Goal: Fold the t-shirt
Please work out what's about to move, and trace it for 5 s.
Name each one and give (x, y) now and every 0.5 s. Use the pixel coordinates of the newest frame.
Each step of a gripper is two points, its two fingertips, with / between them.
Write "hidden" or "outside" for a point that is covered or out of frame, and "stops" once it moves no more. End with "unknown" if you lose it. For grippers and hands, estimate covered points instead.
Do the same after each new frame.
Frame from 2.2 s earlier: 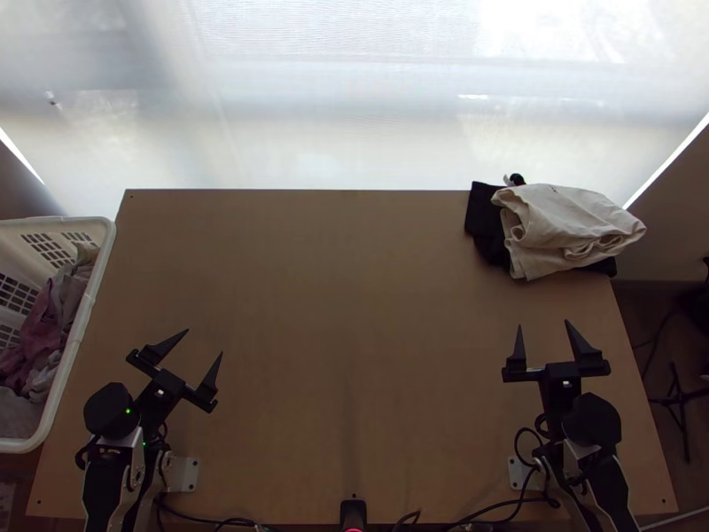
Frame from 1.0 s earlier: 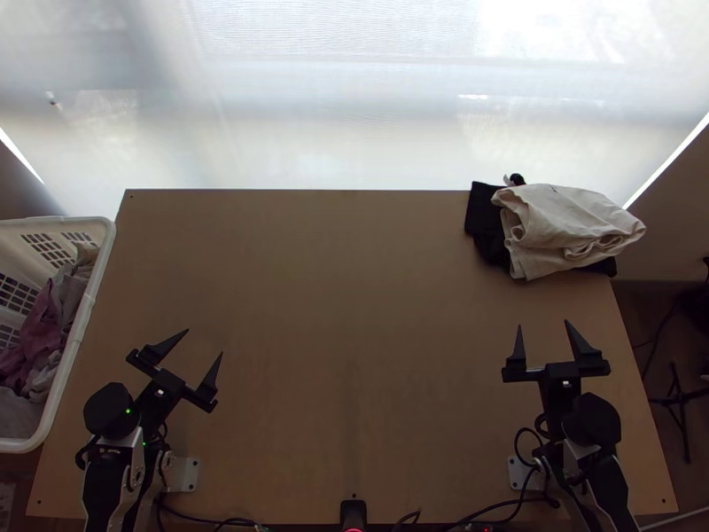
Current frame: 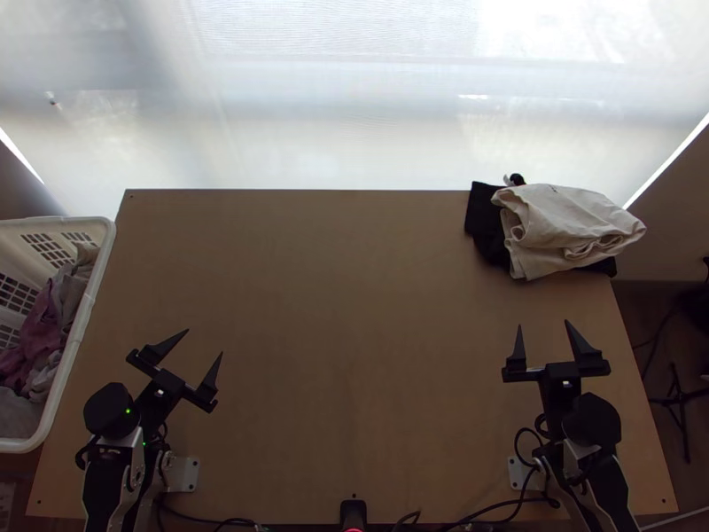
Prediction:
purple t-shirt: (34, 336) (34, 336) (34, 336) (34, 336) (34, 336) (34, 336) (34, 335) (34, 332) (34, 330) (55, 315) (80, 298)
light gray garment: (48, 346) (48, 346) (48, 346) (48, 346) (48, 346) (48, 346) (48, 345) (49, 343) (51, 341) (77, 335) (109, 329)
robot's left gripper: (196, 335)/(229, 360) (196, 335)/(229, 360) (208, 338)/(239, 366) (178, 317)/(217, 339) (23, 283)/(78, 276) outside/(38, 307) outside/(32, 329) (31, 338)/(58, 333) (53, 334)/(53, 334) (28, 266)/(28, 266) (77, 287)/(77, 287)
robot's right gripper: (514, 325)/(564, 319) (512, 326)/(561, 320) (511, 326)/(559, 320) (524, 316)/(576, 308) (558, 243)/(617, 235) (555, 197)/(619, 185) (548, 197)/(611, 183) (543, 192)/(606, 176) (541, 191)/(604, 175) (538, 193)/(600, 177) (538, 208)/(598, 191)

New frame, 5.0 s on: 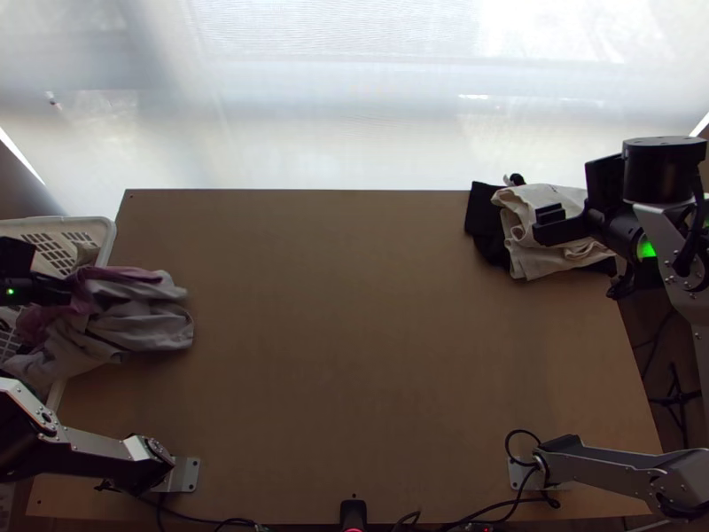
purple t-shirt: (80, 298) (97, 308) (95, 308) (92, 307) (89, 307) (93, 295) (165, 296) (254, 318) (273, 336) stops
light gray garment: (109, 329) (111, 332) (111, 332) (111, 332) (111, 332) (110, 334) (107, 336) (105, 336) (105, 336) (105, 336) (85, 335)
robot's left gripper: (77, 287)/(77, 287) (74, 313)/(103, 322) (34, 308)/(69, 319) (53, 320)/(79, 330) (62, 310)/(63, 310) (52, 252)/(53, 252) (218, 239)/(218, 240) (355, 301)/(356, 303) (336, 283)/(351, 326) (134, 283)/(158, 317) (86, 326)/(93, 333)
robot's right gripper: (538, 208)/(598, 191) (534, 215)/(592, 197) (527, 223)/(584, 203) (514, 226)/(569, 203) (512, 226)/(566, 203) (511, 226)/(565, 203) (527, 235)/(582, 215) (552, 271)/(608, 255) (555, 281)/(611, 267) (546, 288)/(599, 273) (541, 289)/(594, 274)

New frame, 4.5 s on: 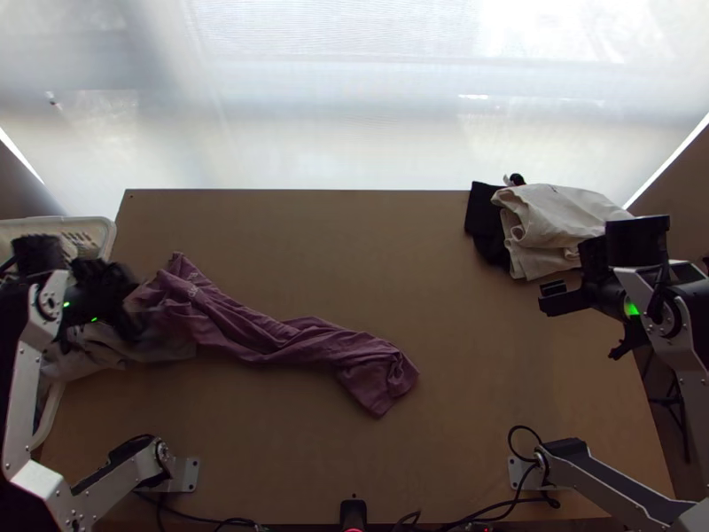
light gray garment: (105, 336) (85, 335) (65, 335) (43, 344) (28, 359) stops
robot's left gripper: (134, 283)/(158, 317) (86, 326)/(93, 333) (53, 320)/(53, 320) outside (36, 290)/(68, 309) (145, 311)/(166, 342) (149, 302)/(170, 329) (163, 307)/(183, 330) (172, 313)/(187, 330) (186, 334)/(186, 334) (175, 310)/(196, 333)
robot's right gripper: (546, 288)/(599, 273) (541, 289)/(594, 274) (542, 288)/(594, 273) (541, 288)/(593, 273) (503, 307)/(547, 288) (445, 347)/(478, 317) (411, 375)/(436, 343) (383, 378)/(404, 350) (373, 371)/(386, 353) (379, 359)/(380, 358) (383, 354)/(384, 353)

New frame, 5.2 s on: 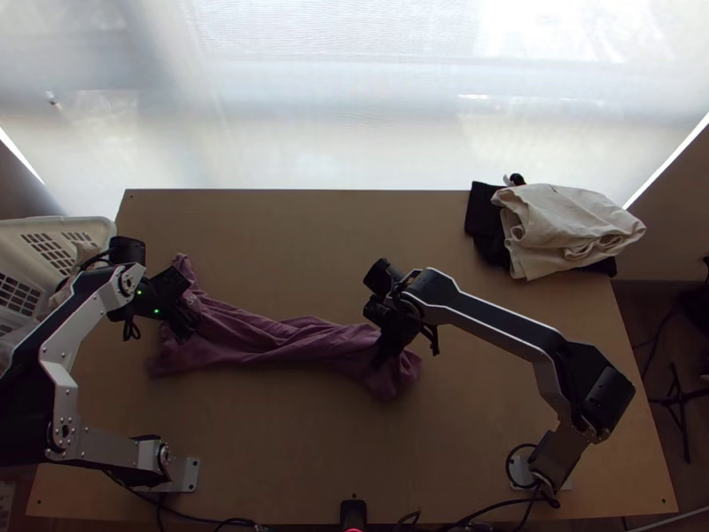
purple t-shirt: (274, 336) (284, 336) (320, 344) (342, 349) (342, 349) (342, 349) (342, 349) (342, 349) (342, 349) (342, 348) (351, 329)
robot's left gripper: (182, 306)/(199, 327) (200, 333)/(200, 333) (275, 364)/(275, 364) (353, 317)/(362, 361) (265, 249)/(283, 281) (219, 267)/(240, 294) (198, 276)/(221, 303) (193, 274)/(217, 301) (193, 274)/(217, 302) (192, 276)/(216, 303) (216, 273)/(238, 302)
robot's right gripper: (383, 354)/(384, 353) (387, 330)/(387, 329) (368, 241)/(369, 241) (362, 244)/(394, 228) (378, 326)/(407, 300) (349, 396)/(368, 357) (321, 407)/(336, 369) (330, 396)/(335, 382) (334, 392)/(343, 368) (343, 382)/(344, 381) (375, 330)/(375, 330)

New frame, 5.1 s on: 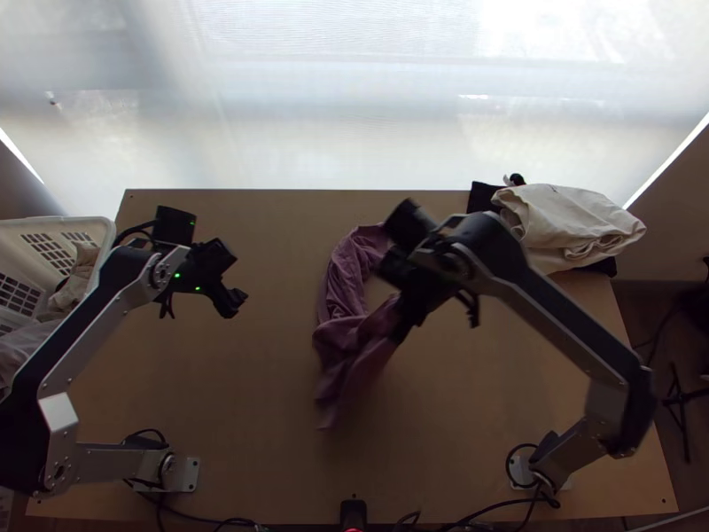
purple t-shirt: (354, 322) (423, 330) (436, 334) (436, 334) (436, 334) (436, 334) (436, 333) (443, 326) (462, 328) (484, 332) (502, 336)
robot's left gripper: (227, 271)/(248, 301) (289, 261)/(305, 294) (309, 254)/(323, 287) (302, 246)/(318, 278) (290, 241)/(308, 272) (286, 241)/(304, 271) (291, 240)/(309, 270) (317, 239)/(332, 272) (353, 250)/(363, 285) (361, 253)/(370, 287) (374, 266)/(379, 300)
robot's right gripper: (400, 318)/(400, 318) (513, 330)/(513, 329) (520, 322)/(553, 305) (455, 324)/(478, 302) (423, 320)/(441, 300) (421, 323)/(434, 310) (431, 312)/(432, 312) (486, 292)/(487, 291) (589, 288)/(589, 288) (660, 292)/(660, 292) (655, 298)/(656, 298)

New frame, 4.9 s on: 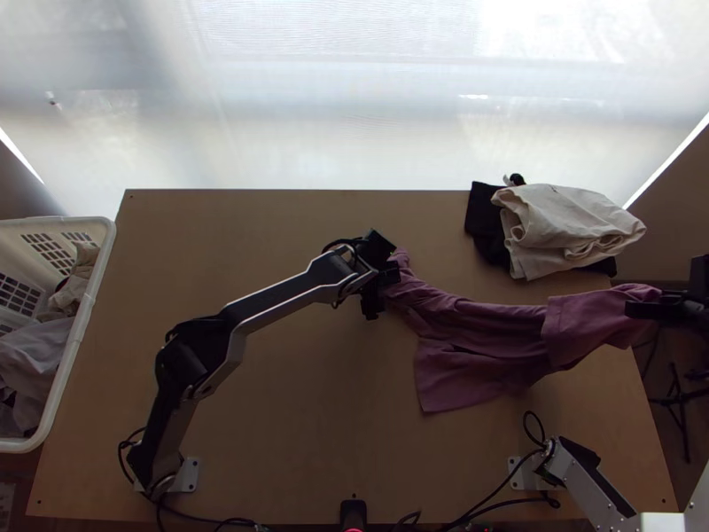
purple t-shirt: (502, 336) (498, 333) (473, 329) (429, 343) (408, 344) (393, 344) (393, 344) (393, 344) (390, 338) (369, 321) (359, 325)
robot's left gripper: (372, 264)/(378, 299) (375, 274)/(376, 281) (338, 248)/(339, 253) (273, 304)/(274, 310) (272, 298)/(278, 315) (252, 249)/(271, 282) (281, 310)/(290, 349) (288, 294)/(295, 319) (279, 298)/(279, 298) (212, 281)/(212, 281) (185, 304)/(185, 304)
robot's right gripper: (656, 298)/(657, 298) (649, 296)/(649, 296) (612, 299)/(613, 299) (570, 310)/(571, 310) (537, 311)/(538, 311) (526, 319)/(526, 319) (523, 319)/(523, 319) (525, 319)/(525, 319) (527, 319)/(527, 318) (533, 317)/(533, 316) (532, 325)/(532, 325)

